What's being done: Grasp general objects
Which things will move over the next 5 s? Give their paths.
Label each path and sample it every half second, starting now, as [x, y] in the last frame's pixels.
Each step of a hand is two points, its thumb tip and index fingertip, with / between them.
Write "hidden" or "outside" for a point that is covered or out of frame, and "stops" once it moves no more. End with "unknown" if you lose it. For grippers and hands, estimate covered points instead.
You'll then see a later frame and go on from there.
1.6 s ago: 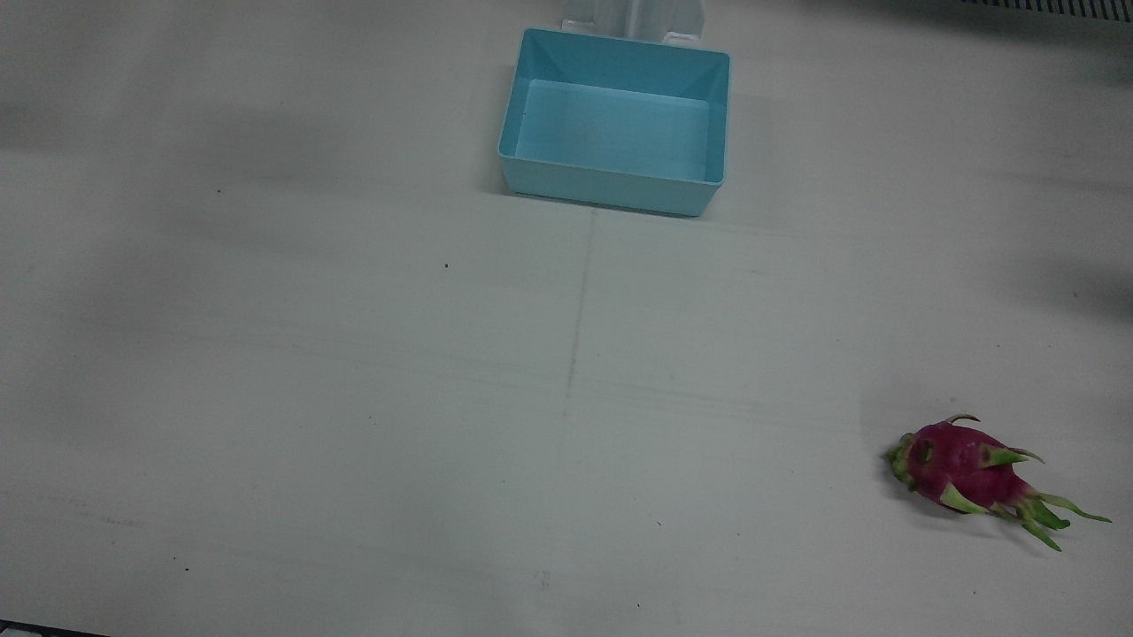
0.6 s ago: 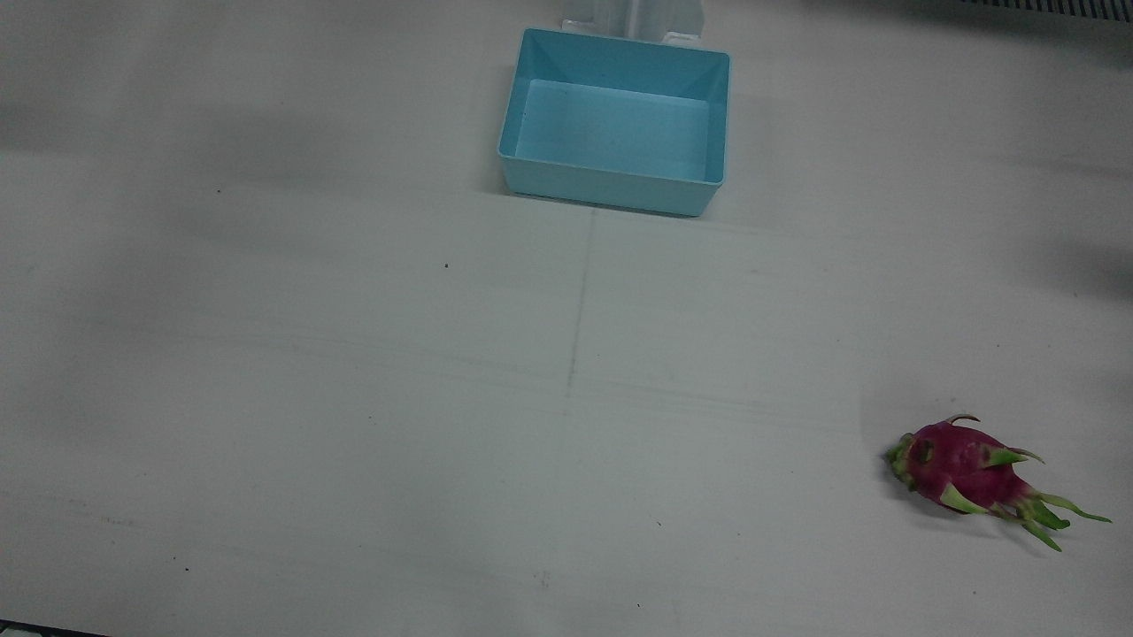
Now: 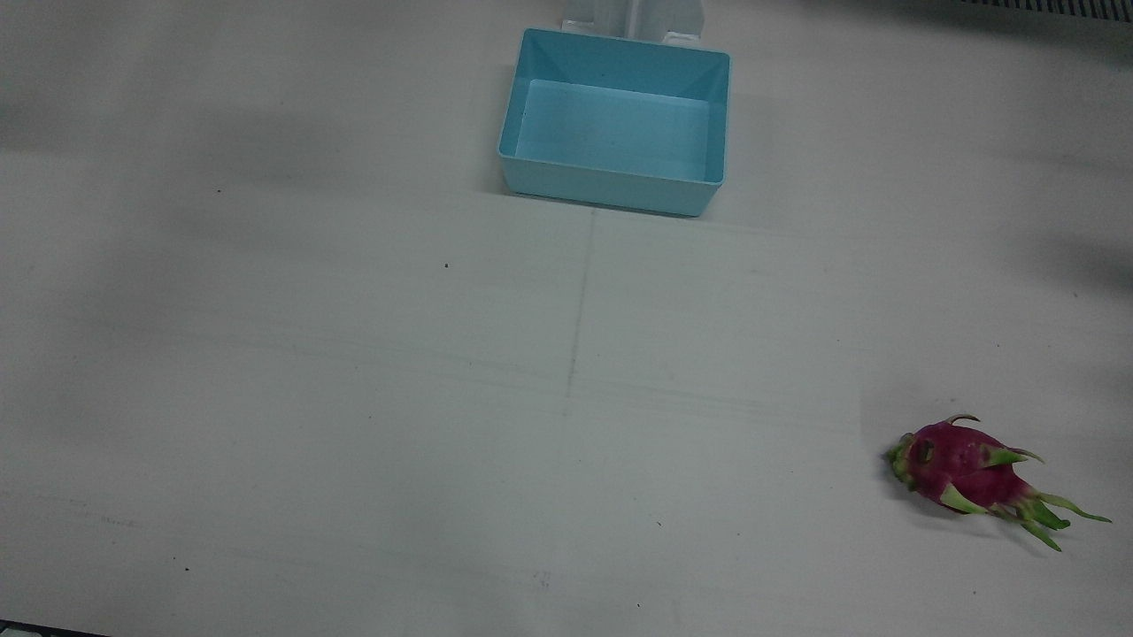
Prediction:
five-fingered robot hand: outside outside outside outside outside [1046, 457]/[1043, 495] [1024, 434]/[1002, 498] [994, 403]/[948, 501] [965, 372]/[893, 504] [973, 376]/[888, 499] [965, 382]/[890, 504]

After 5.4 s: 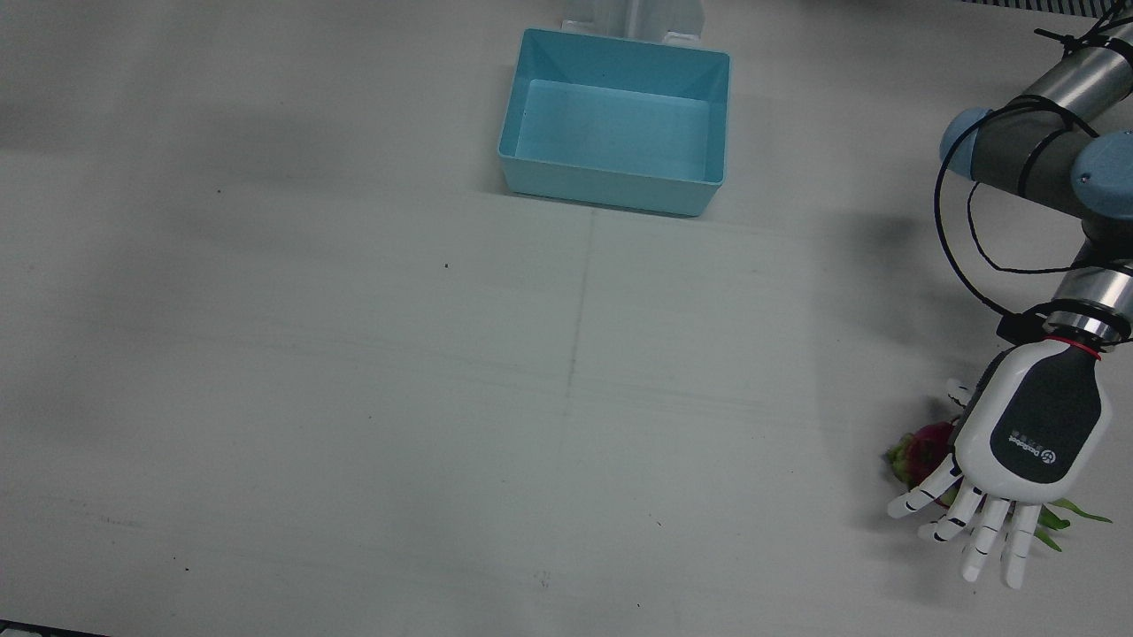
pink dragon fruit: [968, 472] [968, 472] [969, 472] [971, 471] [974, 469] [971, 466] [966, 464] [944, 443] [882, 383] [842, 344] [802, 279]
five-fingered robot hand: [951, 386]/[892, 511] [960, 401]/[900, 505] [969, 416]/[907, 498] [974, 419]/[914, 490] [979, 421]/[922, 482] [978, 420]/[922, 476] [974, 417]/[920, 472] [957, 397]/[897, 451] [907, 342]/[833, 388] [877, 307]/[793, 347] [837, 246]/[753, 275]

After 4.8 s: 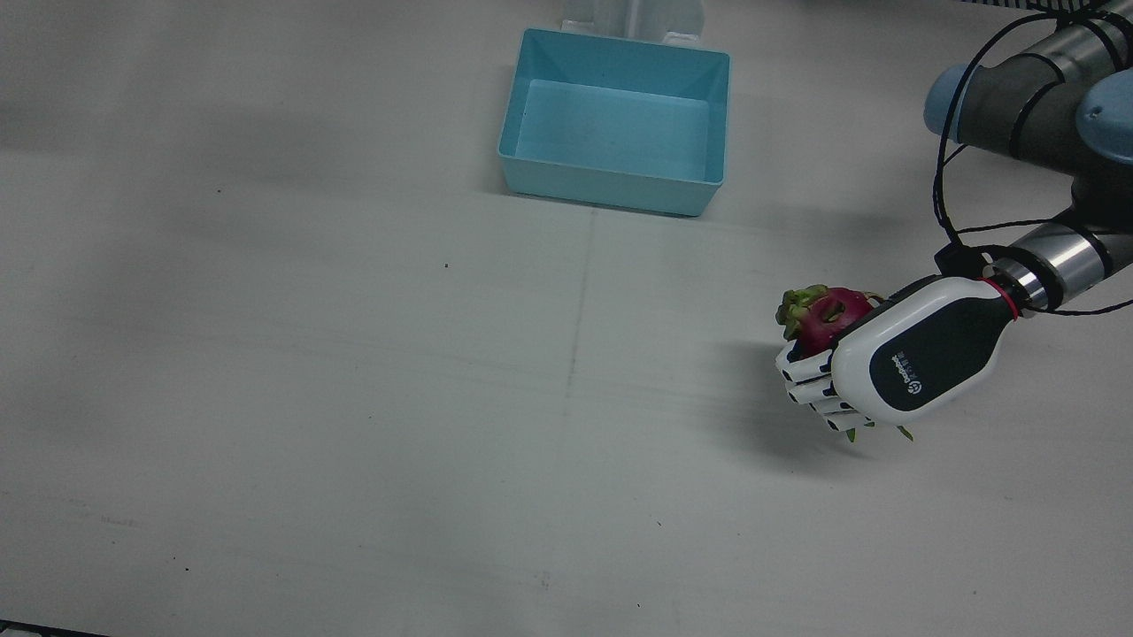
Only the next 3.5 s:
pink dragon fruit: [839, 340] [756, 205] [673, 70] [615, 13] [618, 15] [628, 23] [625, 70] [623, 103]
five-fingered robot hand: [875, 303]/[790, 343] [791, 176]/[707, 192] [708, 49]/[625, 40] outside outside [667, 11]/[566, 0] [665, 17]/[548, 0] [664, 21]/[535, 0]

